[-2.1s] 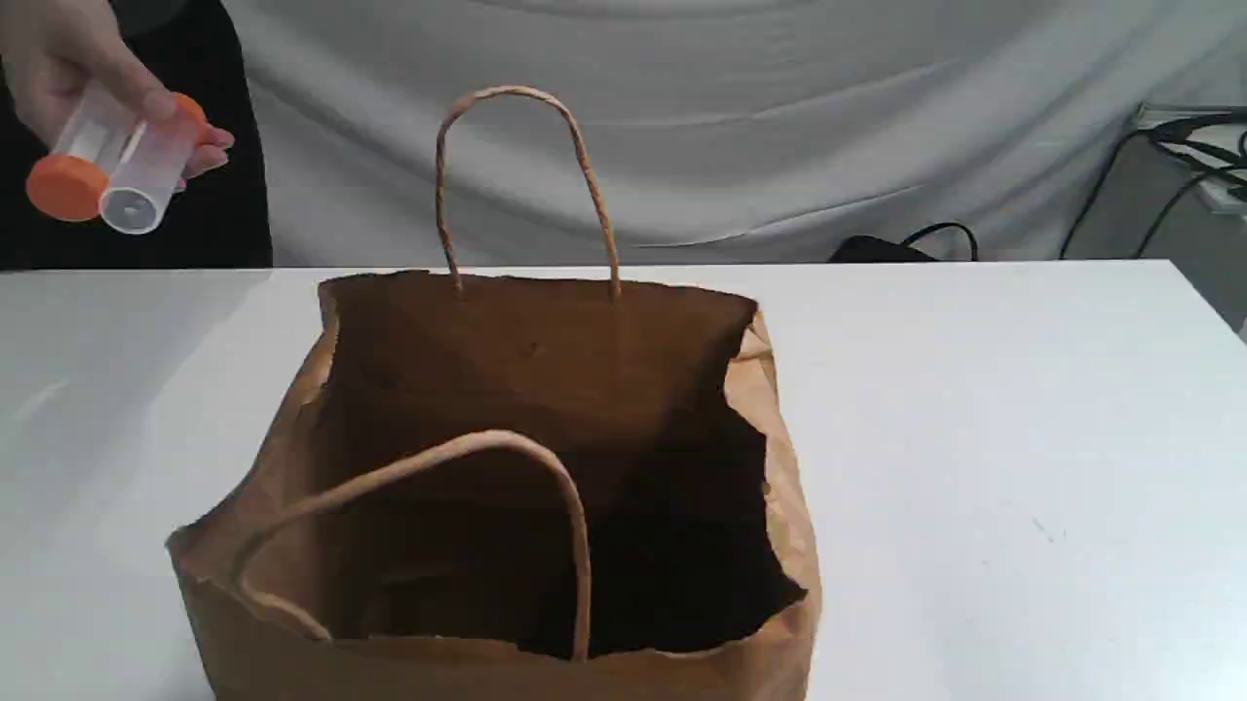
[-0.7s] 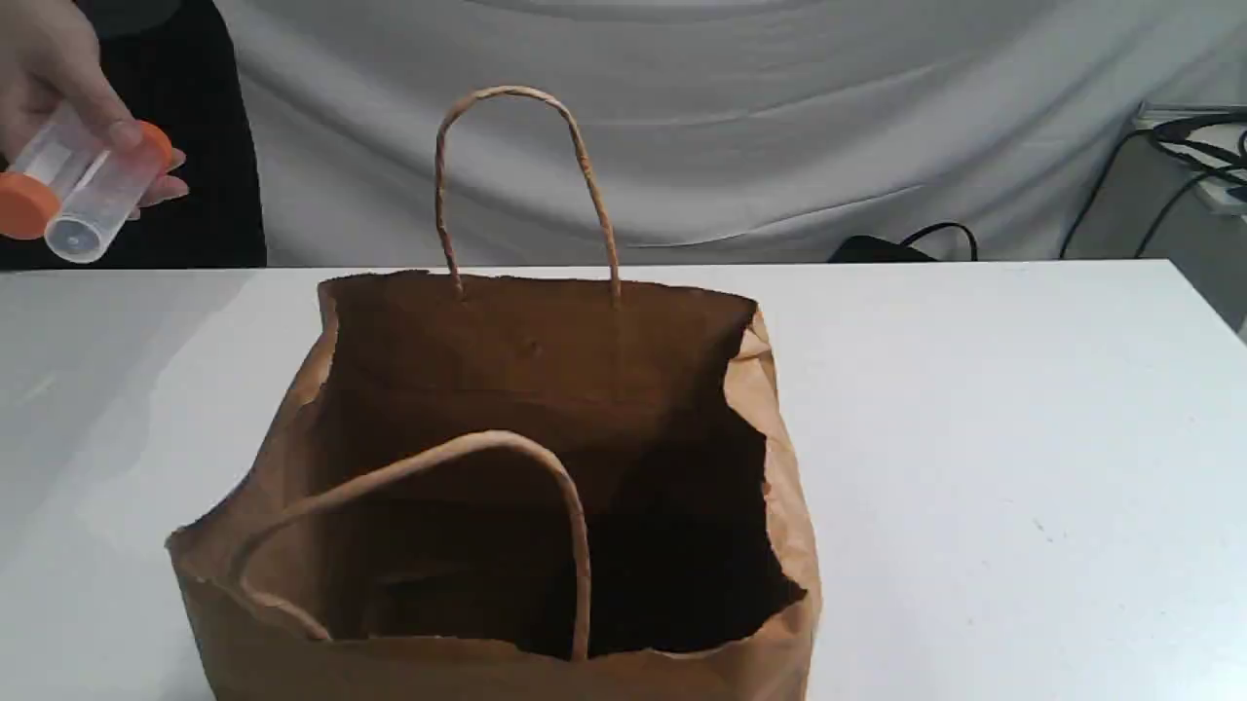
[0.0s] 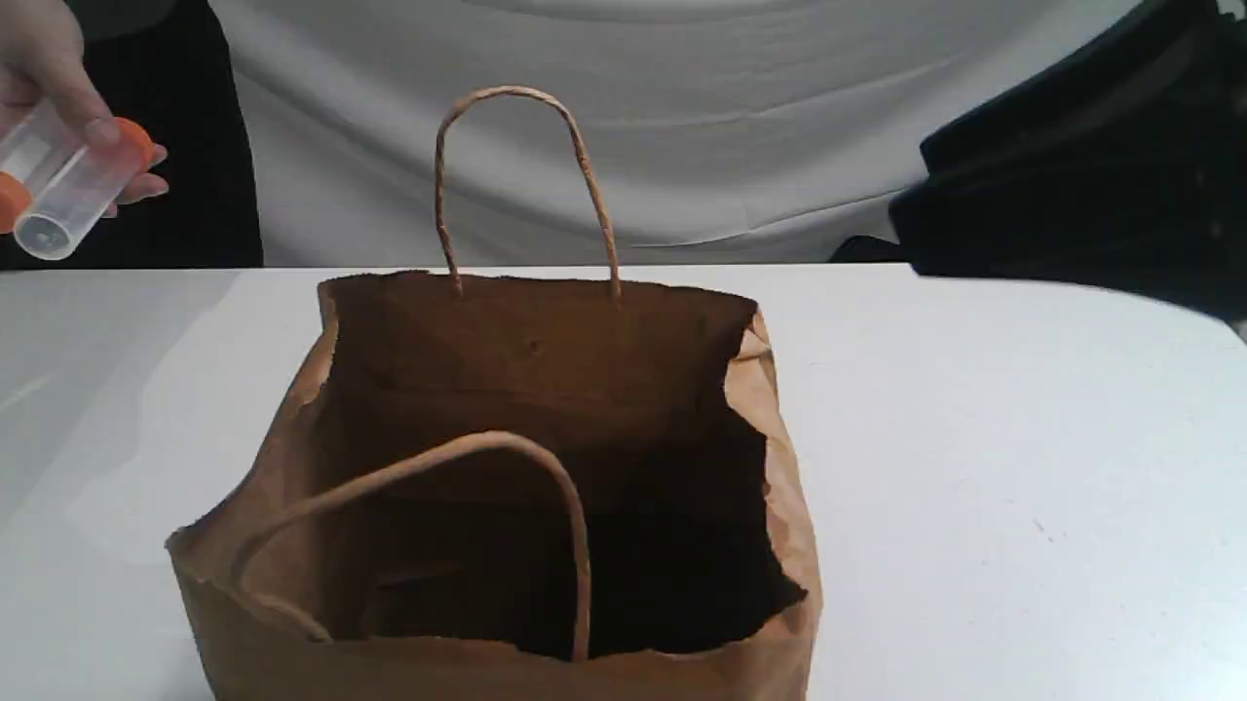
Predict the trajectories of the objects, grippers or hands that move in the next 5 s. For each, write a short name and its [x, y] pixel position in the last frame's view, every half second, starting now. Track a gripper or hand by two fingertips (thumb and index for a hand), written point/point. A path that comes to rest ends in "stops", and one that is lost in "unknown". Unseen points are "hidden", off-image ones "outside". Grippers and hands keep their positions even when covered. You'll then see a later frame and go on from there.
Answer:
clear tube with orange cap: [25, 164] [49, 175] [55, 171] [47, 166] [50, 170] [52, 179] [69, 194] [93, 171] [83, 155] [101, 166] [95, 171]
clear tube with orange cap: [84, 189] [104, 202] [110, 199] [102, 195] [104, 199] [107, 206] [126, 220] [148, 202] [140, 186] [161, 192] [157, 198]
left gripper: outside outside outside outside outside outside outside [351, 158]/[363, 128] [397, 233]/[378, 144] [412, 221]/[429, 199] [377, 268]/[415, 249]
right gripper: [896, 218]/[926, 152] [779, 452]/[799, 283] [569, 558]/[595, 402] [487, 511]/[504, 461] [486, 486]/[497, 459] [481, 472]/[493, 445] stops
hand on the left: [107, 138]/[164, 152] [125, 151]/[180, 167] [133, 148]/[186, 164] [125, 145]/[180, 160] [127, 149]/[182, 164] [128, 157]/[183, 169] [144, 170]/[198, 183] [151, 148]/[221, 194] [152, 134]/[212, 176] [174, 143]/[219, 157] [162, 149]/[212, 169]

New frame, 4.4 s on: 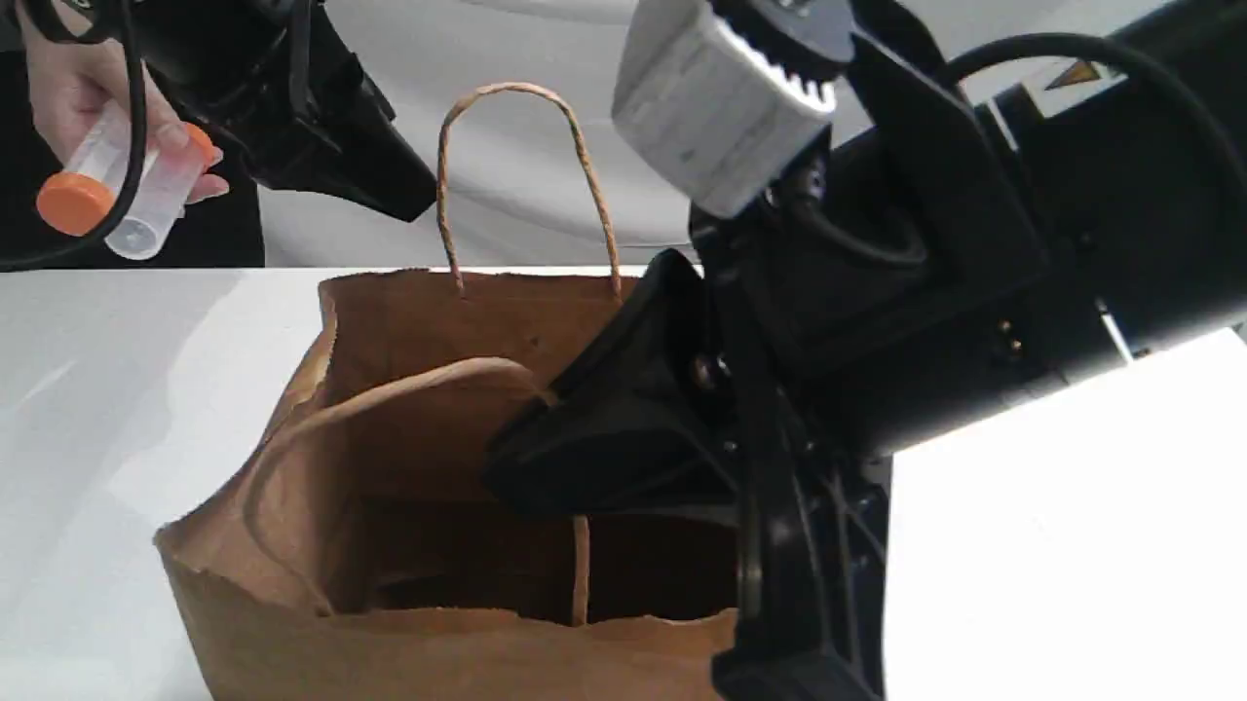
brown paper bag: [507, 502] [507, 501] [507, 500] [507, 498] [513, 495] [589, 496] [630, 465] [657, 426] [659, 413] [605, 345] [572, 331]
clear tube with orange cap: [101, 166] [96, 170] [91, 175] [86, 179] [133, 221] [155, 233] hidden hidden hidden hidden hidden
clear tube with orange cap: [162, 191] [157, 197] [153, 204] [148, 210] [187, 252] hidden hidden hidden hidden hidden hidden
left gripper: [417, 214]/[431, 193] [382, 262]/[417, 242] [347, 309]/[403, 291] [312, 356]/[390, 341] [339, 389]/[380, 378] [381, 356]/[408, 337] [380, 295]/[403, 276] [369, 231]/[387, 215] [366, 222]/[384, 206] [379, 180]/[397, 161] [376, 168]/[393, 149]
right gripper: [487, 477]/[499, 450] [489, 470]/[501, 442] [491, 463]/[503, 434] [493, 456]/[505, 426] [491, 456]/[503, 426] [482, 200]/[490, 173] outside outside outside [419, 43]/[411, 16] [505, 174]/[503, 137]
hand on the left: [175, 142]/[220, 156] [164, 148]/[213, 167] [152, 154]/[206, 179] [140, 160]/[199, 191] [166, 192]/[215, 220] [171, 196]/[218, 223] outside outside outside [117, 78]/[84, 88] outside

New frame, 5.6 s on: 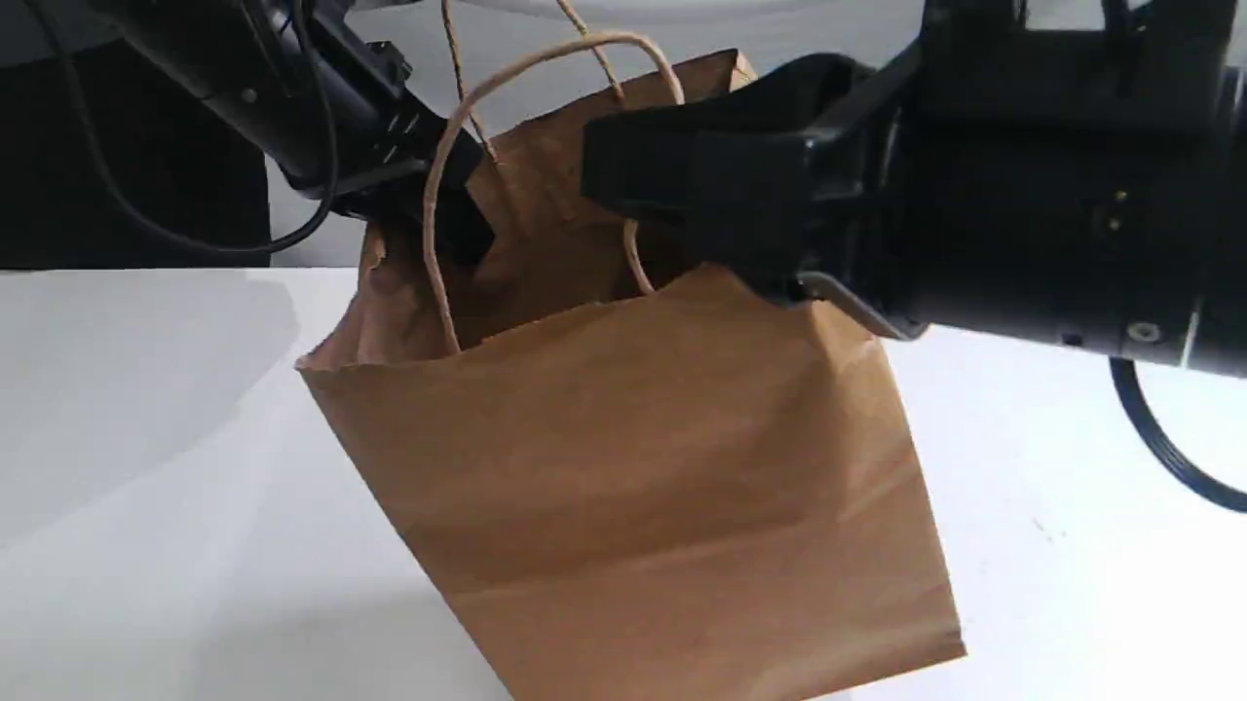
brown paper bag: [633, 405] [639, 426] [657, 432] [673, 431] [691, 429] [711, 428] [736, 428] stops
left gripper: [468, 261]/[487, 241] [484, 269]/[503, 250] [512, 275]/[530, 256] [495, 242]/[513, 221] [451, 180]/[470, 158] [411, 105]/[431, 78] [411, 107]/[431, 80] [370, 130]/[392, 103] outside outside outside
right gripper: [585, 179]/[588, 140] [631, 374]/[633, 340] [640, 403]/[642, 370] [644, 397]/[646, 364] [649, 387]/[651, 354] [649, 383]/[651, 350] [625, 366]/[629, 337] [912, 86]/[928, 35] [1160, 24]/[1171, 6] outside outside

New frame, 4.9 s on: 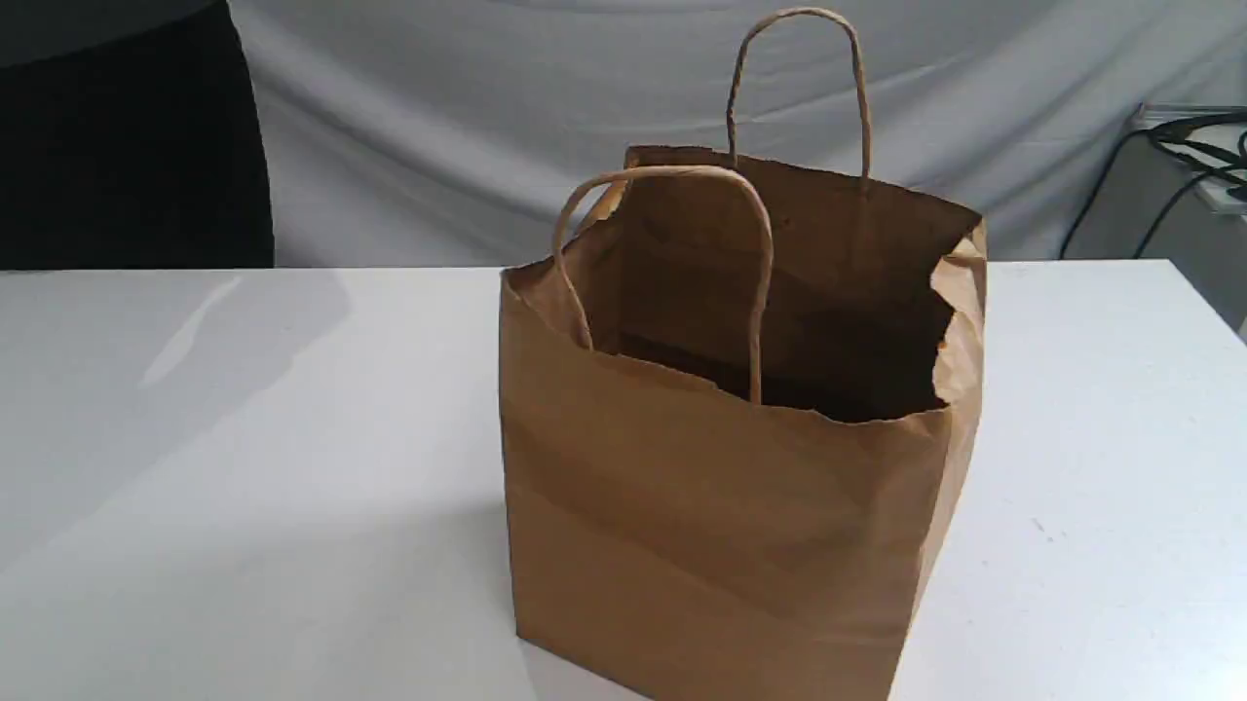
hand on the left: outside outside outside outside [164, 12]/[144, 49] [164, 16]/[132, 60] [88, 19]/[58, 64] outside outside outside outside
hand on the right: outside outside outside outside [168, 8]/[152, 37] [168, 10]/[134, 47] [94, 6]/[62, 37] outside outside outside outside

